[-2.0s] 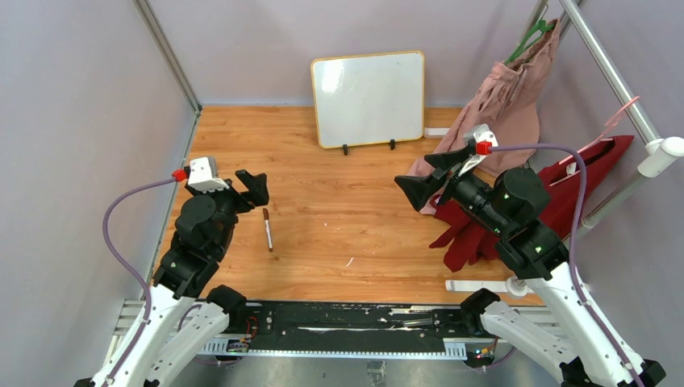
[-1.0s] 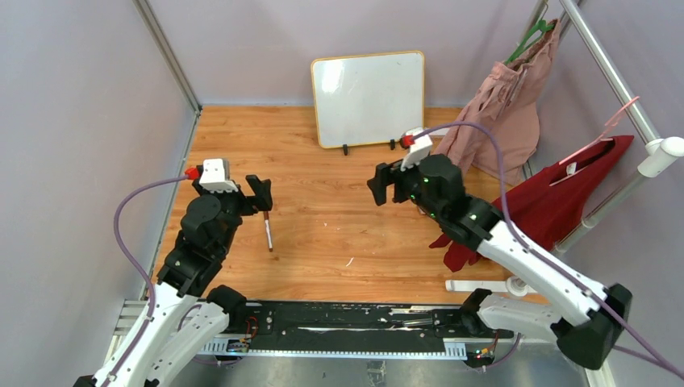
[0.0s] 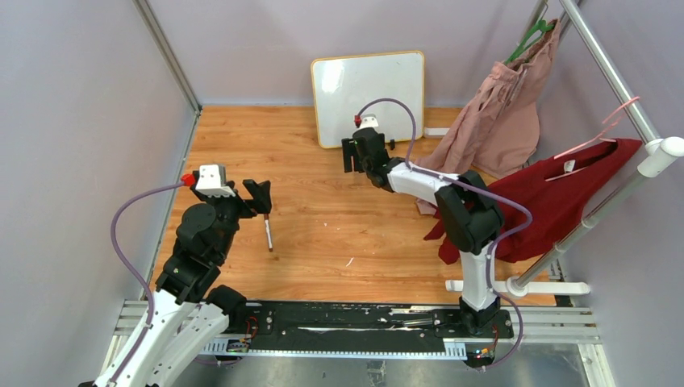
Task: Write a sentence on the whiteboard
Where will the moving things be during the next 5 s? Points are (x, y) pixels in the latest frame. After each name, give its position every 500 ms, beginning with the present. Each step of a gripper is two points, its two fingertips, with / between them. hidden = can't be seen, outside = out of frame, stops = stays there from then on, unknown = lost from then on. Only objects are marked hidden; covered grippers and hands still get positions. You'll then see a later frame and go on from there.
yellow-framed whiteboard: (369, 99) (369, 99) (369, 99) (369, 99) (369, 100) (369, 102) (369, 112) (357, 130) (349, 135) stops
robot's left gripper: (234, 182)/(268, 180) (236, 182)/(269, 180) (237, 182)/(271, 181) (237, 182)/(271, 181) (237, 183)/(271, 182) (237, 183)/(271, 182) (238, 183)/(272, 183) (239, 183)/(272, 183) (239, 183)/(273, 183) (241, 183)/(275, 184) (249, 177)/(282, 173)
robot's right gripper: (349, 160)/(370, 157) (338, 154)/(357, 152) (340, 156)/(354, 155) (343, 152)/(355, 151) (345, 152)/(349, 152) (346, 155)/(350, 154) (346, 167)/(350, 166) (330, 186)/(334, 186) (320, 198)/(339, 196) (346, 188)/(366, 184) (368, 186)/(386, 182)

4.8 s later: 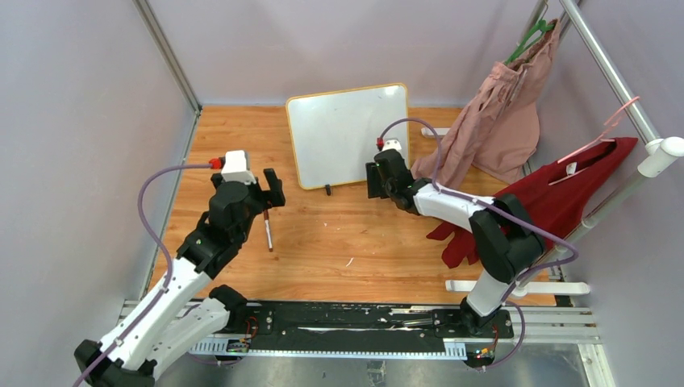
yellow-framed whiteboard: (348, 136) (348, 136) (348, 136) (344, 139) (338, 144) stops
robot's left gripper: (246, 183)/(279, 179) (251, 177)/(284, 172) (246, 178)/(280, 176) (245, 185)/(279, 184) (246, 187)/(279, 185) (246, 187)/(279, 185) (241, 186)/(274, 183) (230, 194)/(263, 185) (249, 227)/(279, 216) (257, 230)/(276, 223) (260, 227)/(273, 222)
robot's right gripper: (371, 187)/(389, 184) (375, 187)/(390, 184) (374, 183)/(383, 181) (371, 186)/(374, 185) (365, 194)/(369, 193) (363, 198)/(378, 194) (348, 215)/(363, 208) (336, 230)/(350, 222) (366, 230)/(380, 224) (376, 228)/(390, 222) (377, 228)/(391, 222)

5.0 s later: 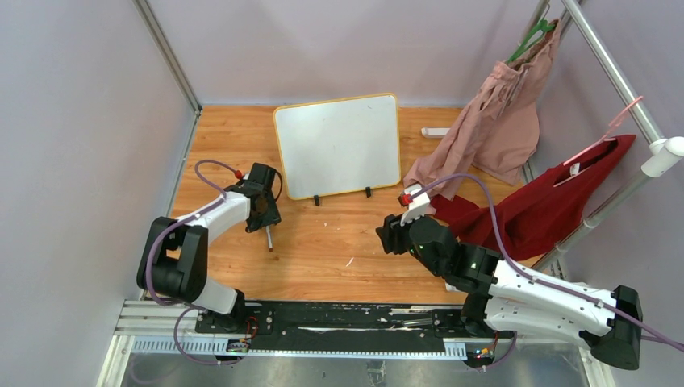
white marker pen: (268, 232) (268, 232) (265, 239) (275, 218) (293, 201) (297, 197) (300, 196) (301, 198) (307, 204) (311, 209) (312, 212)
red-brown marker cap: hidden hidden hidden (271, 191) (287, 177) (291, 172) (293, 172) (294, 173) (297, 179) (299, 184) (299, 188)
robot's left gripper: (260, 227)/(273, 222) (261, 226)/(270, 222) (263, 229)/(263, 229) (269, 209)/(269, 209) (293, 189)/(293, 189) (298, 186)/(298, 186) (299, 185)/(299, 186) (300, 187)/(300, 187) (296, 180)/(303, 193) (297, 175)/(303, 191) (305, 182)/(307, 188)
robot's right gripper: (377, 228)/(391, 222) (380, 229)/(394, 223) (381, 230)/(395, 224) (358, 237)/(377, 224) (311, 232)/(325, 214) (293, 222)/(306, 205) (295, 220)/(307, 203) (290, 206)/(297, 196) (292, 207)/(293, 205) (304, 215)/(305, 213) (302, 219)/(302, 217)

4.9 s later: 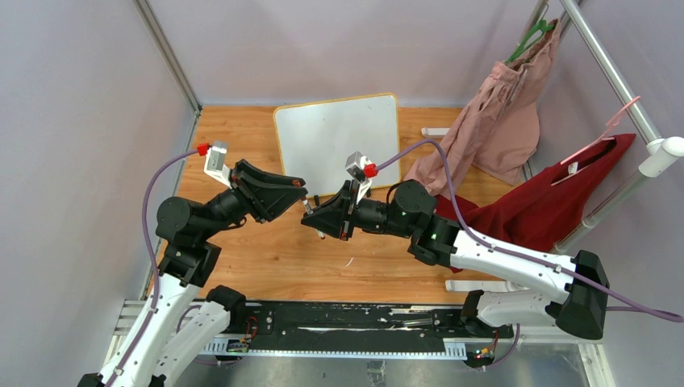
white marker pen: (312, 212) (314, 215) (316, 219) (326, 224) (361, 220) (374, 222) (375, 223) (375, 223) (376, 223) (375, 223) (355, 226)
red-brown marker cap: (299, 187) (301, 191) (302, 195) (292, 184) (287, 210) (284, 235) (283, 244) stops
robot's left gripper: (305, 181)/(307, 187) (307, 184)/(309, 189) (305, 189)/(305, 190) (292, 175)/(293, 175) (288, 194)/(290, 194) (284, 240)/(286, 240) (282, 242)/(284, 241) (283, 242)/(288, 240) (284, 242)/(291, 239) (276, 218)/(296, 210) (311, 195)/(320, 206)
robot's right gripper: (302, 219)/(302, 217) (302, 219)/(302, 217) (306, 222)/(307, 221) (320, 229)/(320, 228) (359, 224)/(360, 223) (374, 230)/(376, 229) (374, 231)/(376, 229) (374, 231)/(376, 229) (375, 231)/(376, 230) (376, 231)/(377, 229) (349, 234)/(350, 232)

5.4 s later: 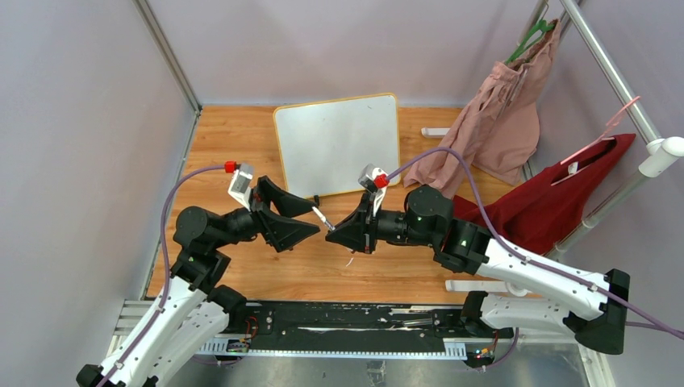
white marker pen: (331, 229) (329, 232) (329, 232) (324, 215) (313, 191) (300, 170) (299, 167) stops
robot's left gripper: (318, 206)/(320, 225) (319, 211)/(320, 221) (319, 217)/(319, 218) (312, 205)/(312, 205) (282, 166)/(282, 166) (274, 161)/(273, 161) stops
robot's right gripper: (327, 236)/(327, 234) (324, 240)/(324, 239) (323, 241)/(324, 240) (320, 251)/(328, 225) (314, 205)/(324, 183) (302, 175)/(311, 160) (295, 172)/(302, 162) (294, 172)/(299, 165) (295, 168)/(300, 162) stops

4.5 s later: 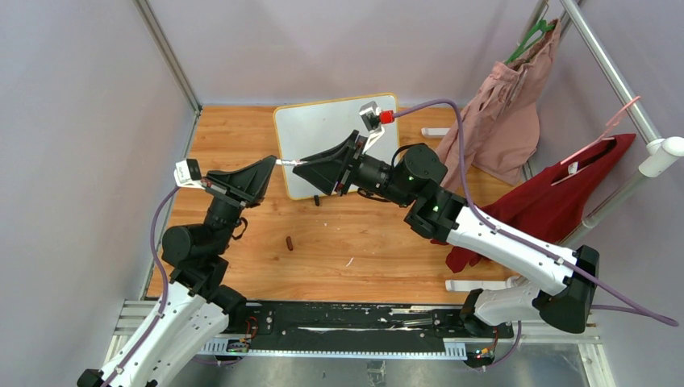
white marker pen: (300, 163) (301, 163) (302, 164) (304, 164) (305, 165) (305, 166) (305, 166) (342, 163) (378, 175) (382, 188) (380, 190)
robot's left gripper: (275, 156)/(274, 156) (275, 156)/(275, 156) (276, 157)/(276, 156) (279, 157)/(279, 157) (279, 158)/(279, 158) (279, 158)/(279, 158) (279, 158)/(278, 157) (277, 167)/(274, 166) (255, 168)/(286, 165) (265, 177)/(293, 172) (284, 201)/(309, 200)
robot's right gripper: (294, 167)/(299, 161) (294, 165)/(299, 159) (295, 165)/(298, 162) (297, 167)/(301, 161) (299, 166)/(302, 162) (299, 167)/(300, 165) (298, 167)/(299, 165) (338, 159)/(340, 157) (382, 180)/(385, 179) (383, 189)/(386, 188) (378, 189)/(381, 188)

